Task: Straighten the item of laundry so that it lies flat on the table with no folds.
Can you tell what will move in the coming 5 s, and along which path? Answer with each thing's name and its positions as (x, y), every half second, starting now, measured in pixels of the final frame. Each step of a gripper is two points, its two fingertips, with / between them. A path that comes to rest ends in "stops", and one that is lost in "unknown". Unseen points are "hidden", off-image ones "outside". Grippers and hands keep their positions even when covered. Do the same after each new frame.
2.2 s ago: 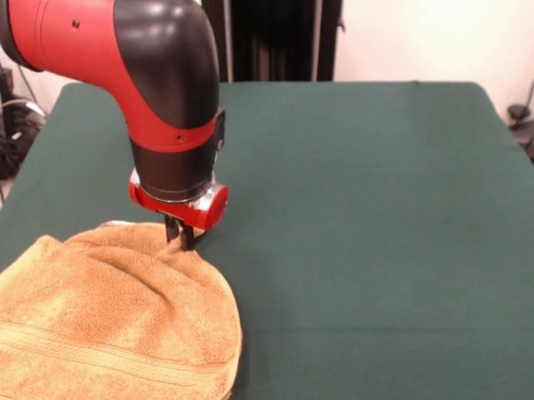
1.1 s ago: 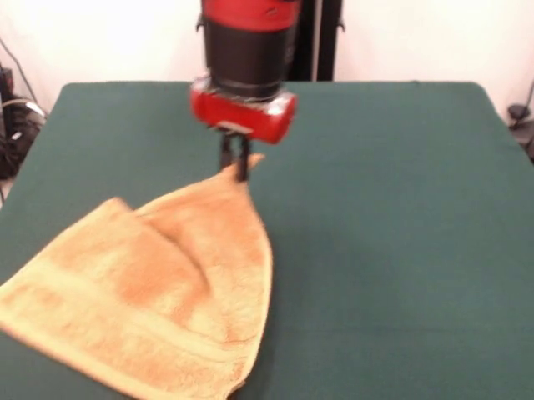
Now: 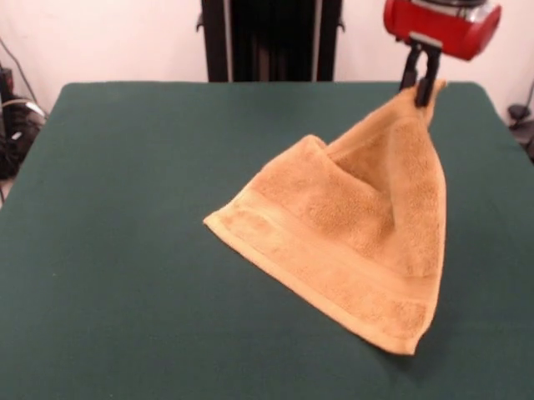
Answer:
orange towel: (355, 223) (347, 203) (340, 193) (343, 203) (354, 214) (354, 215) (371, 205) (414, 188) (430, 184) (420, 187) (363, 189)
gripper: (411, 103)/(411, 103) (398, 66)/(398, 66) (389, 58)/(388, 58) (357, 84)/(357, 84) (399, 103)/(399, 103) (417, 132)/(417, 132) (427, 130)/(427, 130) (498, 95)/(498, 94) (530, 104)/(530, 104) (483, 121)/(483, 121) (348, 108)/(348, 108)

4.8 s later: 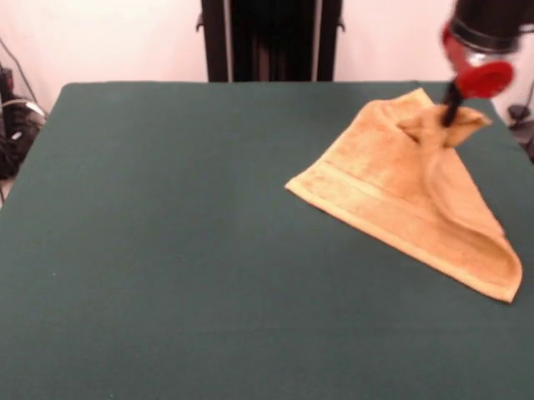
orange towel: (414, 188) (312, 191) (257, 189) (255, 204) (250, 215) stops
gripper: (418, 118)/(418, 118) (252, 86)/(252, 86) (200, 62)/(200, 62) (217, 82)/(213, 61) (194, 93)/(190, 71) (60, 168)/(58, 143) outside outside outside outside outside

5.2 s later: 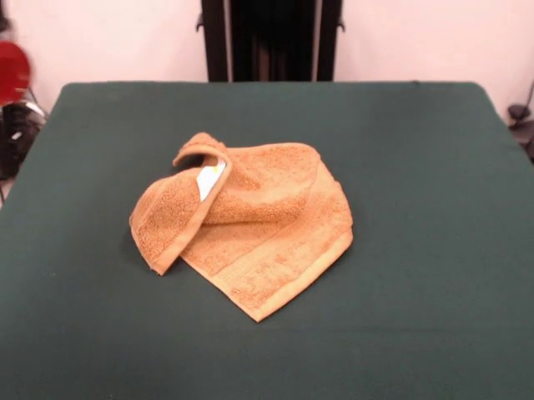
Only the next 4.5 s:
gripper: (0, 169)/outside (121, 183)/(85, 166) (173, 172)/(135, 158) (197, 184)/(161, 170) (205, 219)/(171, 206) (210, 251)/(179, 238) (210, 262)/(182, 249) (209, 263)/(181, 250) (201, 259)/(173, 246) (117, 214)/(91, 198)

